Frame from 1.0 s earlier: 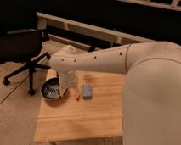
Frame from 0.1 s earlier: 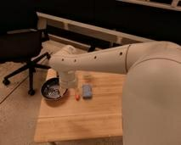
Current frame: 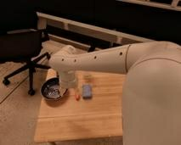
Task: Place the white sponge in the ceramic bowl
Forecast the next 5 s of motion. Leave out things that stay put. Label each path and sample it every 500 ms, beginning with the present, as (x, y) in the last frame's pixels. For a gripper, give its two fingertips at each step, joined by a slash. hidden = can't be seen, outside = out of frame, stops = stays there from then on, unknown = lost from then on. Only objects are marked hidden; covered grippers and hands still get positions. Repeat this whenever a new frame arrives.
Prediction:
robot's right gripper: (63, 95)/(81, 93) (63, 95)/(81, 93) (63, 95)/(81, 93) (63, 90)/(80, 89) (64, 82)/(81, 81) (67, 83)/(84, 82) (75, 80)/(91, 81) (83, 81)/(98, 82) (84, 83)/(98, 84) (85, 85)/(99, 87) (80, 89)/(93, 93)

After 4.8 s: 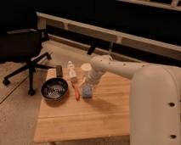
blue-grey sponge: (87, 91) (87, 91) (87, 91) (87, 90) (88, 81) (85, 73) (75, 73) (64, 78) (58, 84) (56, 87) (55, 88)
robot's right gripper: (81, 87)/(95, 91) (83, 91)/(96, 94) (83, 92)/(95, 94) (87, 91)/(89, 92) (89, 81)/(90, 81) (87, 74)/(88, 74) (75, 73)/(76, 73) (65, 78)/(66, 78) (58, 83)/(59, 83) (55, 87)/(56, 87) (53, 88)/(57, 87)

